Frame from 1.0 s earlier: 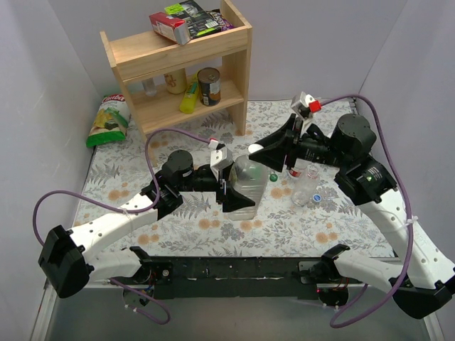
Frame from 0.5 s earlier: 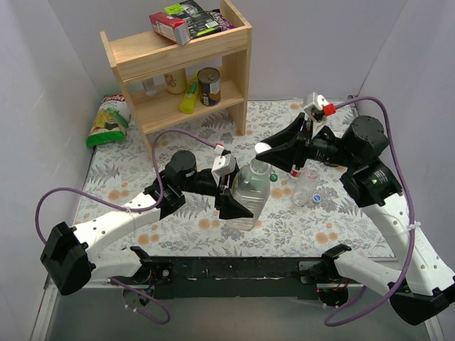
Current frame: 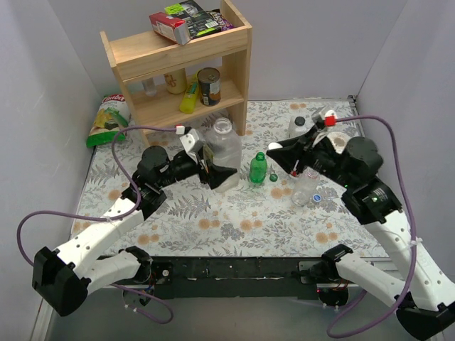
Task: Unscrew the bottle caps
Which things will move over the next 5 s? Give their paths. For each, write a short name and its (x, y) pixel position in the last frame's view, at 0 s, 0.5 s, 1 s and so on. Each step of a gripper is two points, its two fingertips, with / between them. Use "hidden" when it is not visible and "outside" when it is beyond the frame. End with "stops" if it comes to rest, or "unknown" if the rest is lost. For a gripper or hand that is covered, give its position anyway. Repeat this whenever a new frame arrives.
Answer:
large clear plastic bottle: (223, 155) (215, 148) (215, 148) (215, 148) (215, 148) (215, 148) (221, 153) (233, 166) (241, 176) (244, 179) (248, 183)
white bottle cap: (275, 148) hidden hidden hidden hidden hidden (276, 200) stops
robot's left gripper: (227, 151)/(238, 170) (216, 143)/(230, 159) (216, 143)/(230, 159) (216, 143)/(230, 159) (216, 143)/(230, 159) (216, 143)/(230, 159) (221, 148)/(234, 164) (235, 163)/(245, 179) (244, 172)/(252, 189) (244, 173)/(253, 191) (243, 169)/(254, 191)
robot's right gripper: (267, 150)/(274, 143) (256, 192)/(265, 189) (265, 195)/(274, 193) (268, 196)/(277, 194) (269, 196)/(278, 195) (268, 195)/(280, 193) (262, 162)/(278, 157) (256, 139)/(270, 132) (240, 146)/(251, 139) (242, 148)/(246, 145) (248, 153)/(256, 148)

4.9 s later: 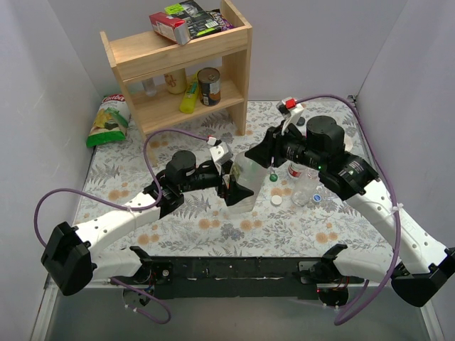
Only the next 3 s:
large clear plastic bottle: (247, 182) (256, 192) stops
robot's left gripper: (243, 170)/(254, 192) (228, 154)/(241, 174) (200, 135)/(220, 146) (199, 135)/(219, 146) (198, 135)/(219, 145) (198, 134)/(219, 144) (171, 130)/(194, 130)
robot's right gripper: (247, 151)/(254, 147) (252, 164)/(261, 159) (248, 175)/(256, 170) (251, 174)/(260, 169) (251, 173)/(262, 167) (244, 171)/(265, 159) (291, 138)/(315, 136)

